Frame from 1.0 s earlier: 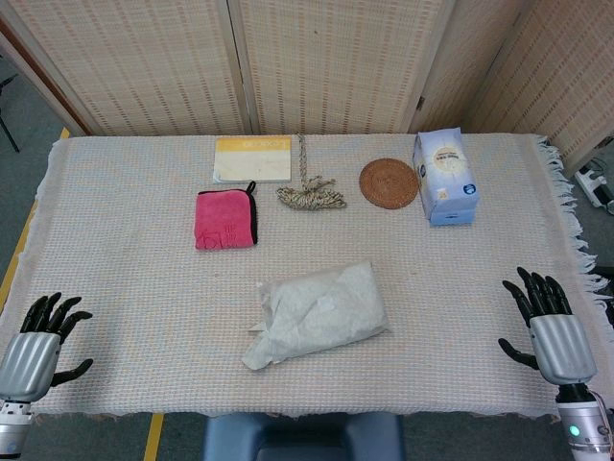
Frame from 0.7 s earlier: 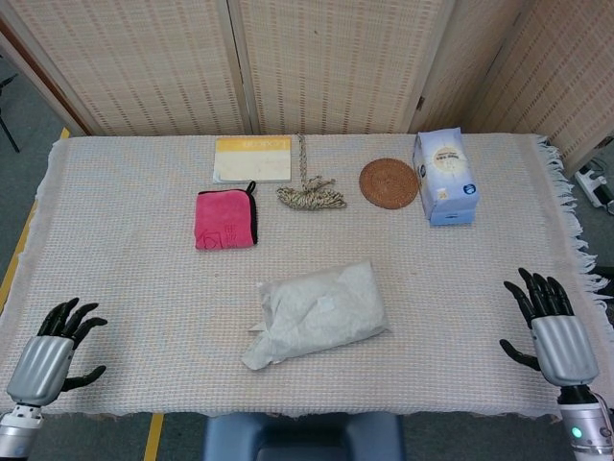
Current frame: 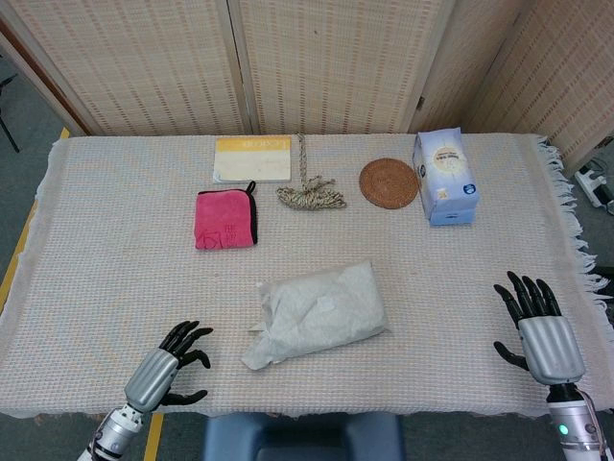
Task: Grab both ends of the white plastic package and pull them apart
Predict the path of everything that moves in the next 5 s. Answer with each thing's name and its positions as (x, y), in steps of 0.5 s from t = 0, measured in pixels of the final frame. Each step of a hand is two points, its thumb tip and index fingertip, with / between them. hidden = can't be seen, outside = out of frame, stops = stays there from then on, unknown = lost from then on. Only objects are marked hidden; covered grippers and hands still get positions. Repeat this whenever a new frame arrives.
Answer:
translucent white plastic bag: (323, 310) (323, 310) (323, 310) (323, 310) (323, 310) (323, 310) (323, 310) (323, 310) (323, 310) (322, 309) (337, 304)
left five-fingered robot hand: (206, 393)/(208, 366) (246, 371)/(248, 349) (265, 373)/(267, 351) (256, 365)/(260, 352) (260, 369)/(264, 354) (264, 368)/(268, 354) (263, 364)/(266, 351) (261, 358)/(264, 346) (259, 355)/(262, 342) (257, 353)/(260, 340) (244, 342)/(248, 329)
right five-fingered robot hand: (495, 343)/(495, 285) (496, 340)/(495, 283) (497, 340)/(498, 282) (498, 341)/(499, 282) (479, 340)/(473, 293) (419, 337)/(417, 322) (401, 337)/(399, 323) (391, 332)/(390, 321) (389, 329)/(388, 320) (389, 327)/(389, 321) (406, 317)/(407, 312)

